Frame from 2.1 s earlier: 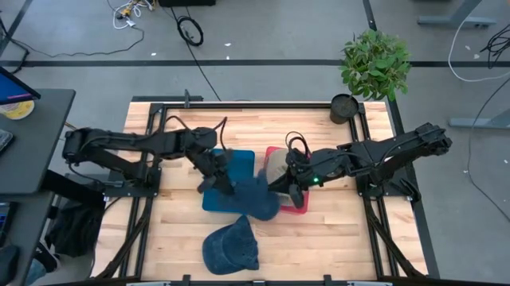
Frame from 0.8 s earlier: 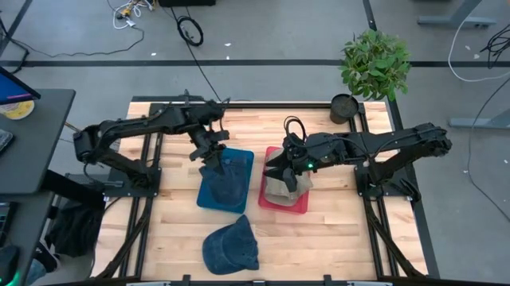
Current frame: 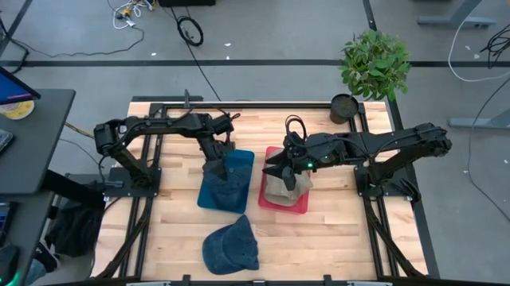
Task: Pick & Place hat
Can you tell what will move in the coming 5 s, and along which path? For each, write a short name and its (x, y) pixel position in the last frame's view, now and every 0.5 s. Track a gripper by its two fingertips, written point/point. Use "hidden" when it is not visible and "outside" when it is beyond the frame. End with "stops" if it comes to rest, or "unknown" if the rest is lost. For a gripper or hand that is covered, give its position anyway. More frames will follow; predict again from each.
robot's left gripper: (227, 180)/(226, 180) (226, 172)/(225, 175) (224, 164)/(224, 170) (221, 176)/(222, 183) (215, 157)/(218, 167) (214, 149)/(216, 158) (213, 161)/(211, 170) (215, 173)/(211, 183) (220, 176)/(217, 185) stops
robot's right gripper: (263, 171)/(266, 162) (263, 169)/(266, 161) (262, 167)/(266, 159) (262, 166)/(265, 159) (261, 166)/(265, 158) (260, 211)/(265, 207) (259, 247)/(265, 245) (261, 257)/(268, 255) (252, 258)/(259, 258) (247, 249)/(249, 248) (246, 248)/(246, 248)

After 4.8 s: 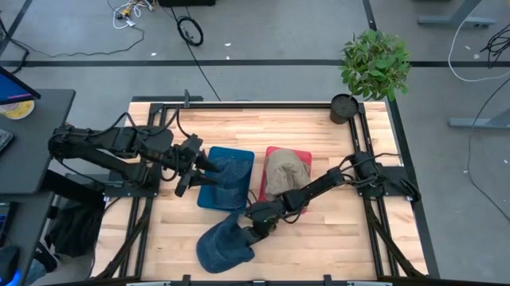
blue denim cap: (226, 245) (248, 240) (271, 227) (273, 209) (268, 211) (267, 215) (267, 215) (266, 217) (262, 219) (255, 217) (244, 213)
robot's left gripper: (221, 172)/(218, 182) (220, 171)/(218, 181) (230, 166)/(229, 175) (244, 170)/(242, 180) (247, 159)/(241, 171) (260, 176)/(251, 185) (267, 171)/(262, 181) (259, 203)/(251, 212) (254, 212)/(254, 213) (249, 207)/(249, 207) (245, 204)/(245, 204)
robot's right gripper: (247, 246)/(247, 246) (256, 242)/(256, 241) (274, 224)/(274, 224) (272, 206)/(272, 206) (271, 210)/(271, 210) (269, 210)/(269, 210) (269, 211)/(269, 211) (269, 209)/(269, 209) (272, 207)/(272, 207) (268, 197)/(267, 194) (292, 184)/(290, 171)

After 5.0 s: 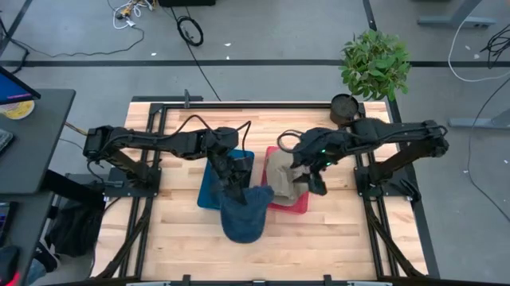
blue denim cap: (244, 213) (237, 202) (231, 191) (226, 182) stops
robot's left gripper: (245, 204)/(245, 204) (236, 197)/(236, 197) (223, 184)/(223, 185) (221, 173)/(221, 173) (225, 176)/(225, 176) (227, 178)/(227, 178) (226, 171)/(225, 175) (224, 156)/(225, 165) (228, 143)/(231, 152) (234, 129)/(238, 142) (233, 133)/(238, 148)
robot's right gripper: (292, 184)/(290, 171) (301, 165)/(301, 151) (284, 149)/(286, 137) (276, 151)/(279, 140) (272, 143)/(275, 131) (271, 139)/(275, 128) (271, 139)/(274, 127) (271, 139)/(274, 127) (271, 140)/(275, 128) (268, 137)/(272, 125) (263, 137)/(266, 126)

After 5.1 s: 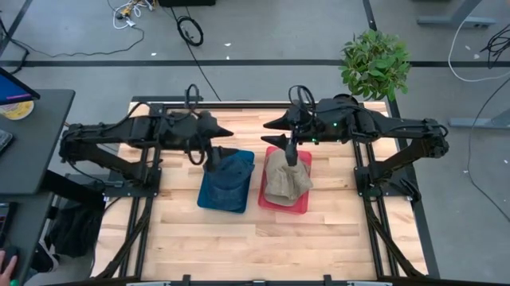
robot's left gripper: (233, 134)/(238, 150) (213, 131)/(216, 149) (196, 151)/(189, 168) (170, 146)/(162, 162) (174, 148)/(167, 164) (183, 154)/(175, 168) (184, 154)/(177, 169) (188, 157)/(182, 171) (193, 157)/(189, 170) (194, 157)/(189, 170) (199, 164)/(197, 178)
robot's right gripper: (262, 138)/(264, 126) (261, 137)/(263, 125) (267, 151)/(263, 138) (317, 138)/(313, 126) (346, 140)/(340, 129) (352, 148)/(346, 137) (349, 150)/(344, 139) (321, 163)/(317, 155) (313, 170)/(311, 162) (311, 178)/(311, 169) (311, 176)/(311, 166)

